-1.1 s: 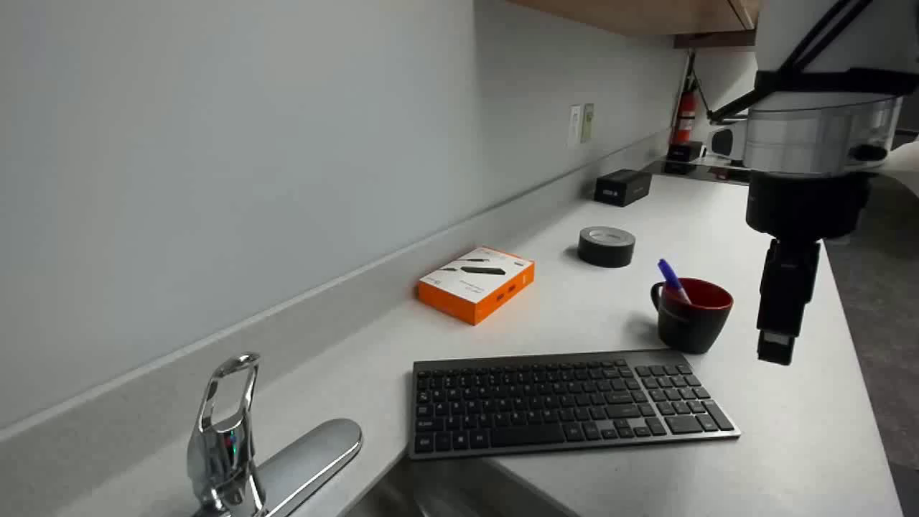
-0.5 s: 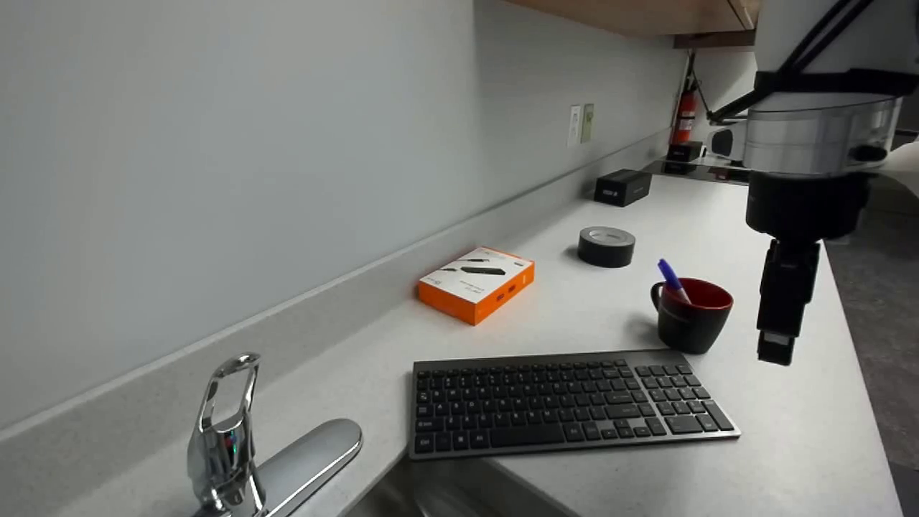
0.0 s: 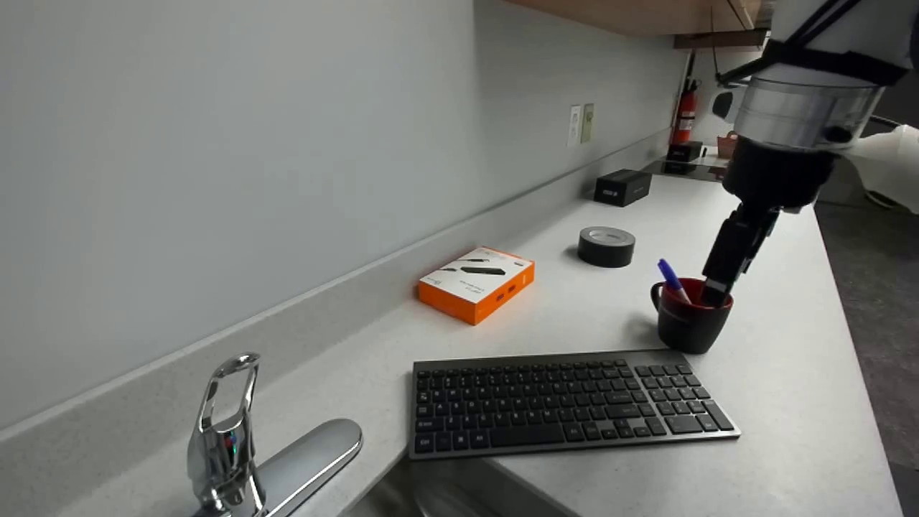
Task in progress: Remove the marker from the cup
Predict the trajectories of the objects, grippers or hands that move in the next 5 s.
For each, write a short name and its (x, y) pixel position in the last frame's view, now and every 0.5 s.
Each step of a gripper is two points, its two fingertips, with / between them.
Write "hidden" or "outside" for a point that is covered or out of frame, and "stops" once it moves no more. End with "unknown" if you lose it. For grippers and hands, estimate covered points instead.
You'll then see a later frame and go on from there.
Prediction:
blue-capped marker: (681, 293) (681, 293) (681, 293) (681, 293) (682, 289) (683, 283) (684, 278) (678, 280) (671, 283) (650, 268) (619, 269)
gripper: (734, 268)/(710, 301) (733, 227)/(696, 247) (733, 230)/(695, 251) (700, 249)/(663, 270) (674, 261)/(641, 277) (658, 269)/(647, 274) (666, 238)/(660, 240) (655, 197)/(649, 199) (651, 248)/(645, 250) (631, 230)/(624, 232) (609, 239)/(603, 239)

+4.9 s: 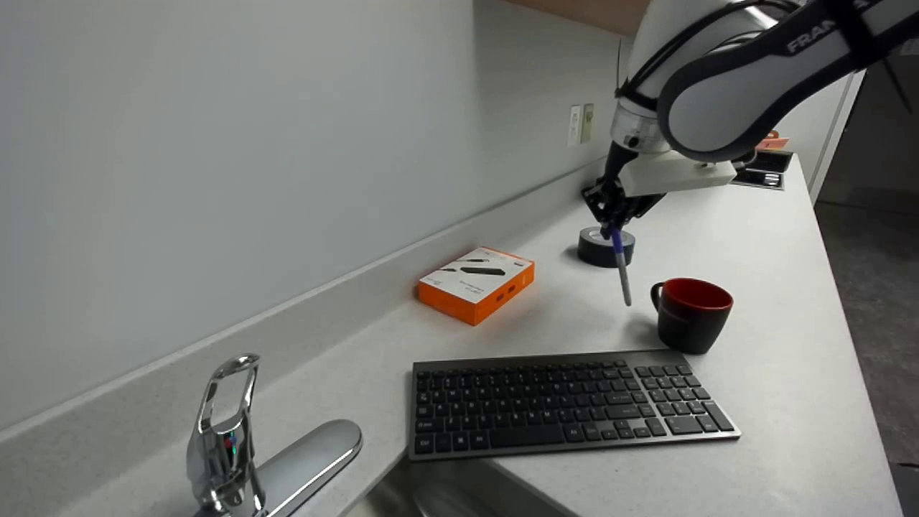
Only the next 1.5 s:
blue-capped marker: (622, 266) (603, 287) (612, 304) (613, 306)
gripper: (612, 235)/(606, 235) (594, 259)/(588, 260) (602, 263)/(575, 267) (612, 257)/(567, 263)

